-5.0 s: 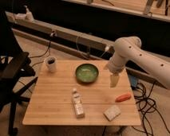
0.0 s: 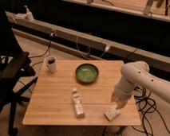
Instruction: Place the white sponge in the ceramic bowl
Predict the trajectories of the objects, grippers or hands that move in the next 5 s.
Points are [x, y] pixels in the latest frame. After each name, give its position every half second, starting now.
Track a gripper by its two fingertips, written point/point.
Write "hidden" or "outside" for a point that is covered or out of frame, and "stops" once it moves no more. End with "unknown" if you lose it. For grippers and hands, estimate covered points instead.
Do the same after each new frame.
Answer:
white sponge: [112, 113] [112, 113] [112, 113] [112, 112] [112, 112] [112, 111] [112, 111] [111, 111] stops
robot's right gripper: [119, 112]/[112, 101] [119, 114]/[111, 103] [120, 115]/[111, 102] [119, 118]/[109, 100] [117, 114]/[110, 98] [114, 113]/[109, 102] [118, 117]/[110, 99] [119, 118]/[110, 103] [116, 112]/[112, 104] [116, 111]/[112, 105] [116, 113]/[111, 104]

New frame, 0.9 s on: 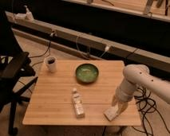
white sponge: [112, 113] [112, 112] [112, 112] [112, 112] [112, 111] [111, 111] [111, 110] [111, 110] [111, 110] [109, 107] [107, 103]
robot's right gripper: [119, 115]/[112, 103] [119, 118]/[109, 100] [117, 115]/[109, 98] [115, 113]/[110, 103] [117, 116]/[109, 99] [119, 118]/[110, 101] [117, 112]/[112, 103] [116, 112]/[112, 104] [116, 112]/[112, 104] [116, 113]/[111, 103] [117, 109]/[115, 105]

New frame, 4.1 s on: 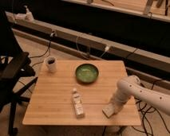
white sponge: [111, 110] [109, 106] [106, 102] [104, 99] [102, 95] [100, 92] [97, 88] [95, 85] [93, 81] [91, 77] [88, 74]
robot's right gripper: [116, 113]/[111, 104] [117, 112]/[112, 103] [116, 107]/[115, 104] [111, 96]/[110, 95] [108, 84]/[106, 80] [108, 84]/[105, 77] [102, 79]/[99, 73] [102, 78]/[99, 72] [96, 78]/[93, 72] [93, 75]/[89, 70] [93, 74]/[91, 70]

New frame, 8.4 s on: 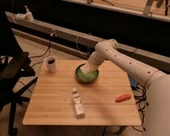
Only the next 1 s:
robot's right gripper: [92, 70]/[90, 63] [91, 71]/[88, 63] [92, 74]/[87, 60]

